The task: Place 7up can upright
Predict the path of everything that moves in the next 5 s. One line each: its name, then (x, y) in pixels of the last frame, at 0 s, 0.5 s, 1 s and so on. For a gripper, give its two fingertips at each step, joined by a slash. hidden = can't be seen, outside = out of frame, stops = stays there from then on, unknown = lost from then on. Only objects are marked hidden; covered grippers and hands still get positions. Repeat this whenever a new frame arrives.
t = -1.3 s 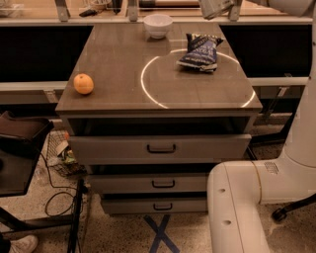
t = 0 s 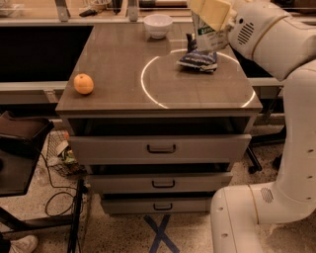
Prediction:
white and green 7up can: (209, 23) (200, 36) (193, 51) (191, 65) (187, 74) (177, 77) (172, 78) (170, 78) (169, 78) (173, 75) (171, 72)
robot gripper with yellow fingers: (192, 1)/(222, 1) (185, 13)/(213, 14) (181, 30)/(207, 31) (178, 46)/(205, 47) (174, 57)/(201, 56) (168, 61)/(193, 62) (165, 63)/(188, 65) (163, 63)/(186, 65) (162, 62)/(184, 65) (165, 62)/(190, 66) (159, 64)/(196, 71)

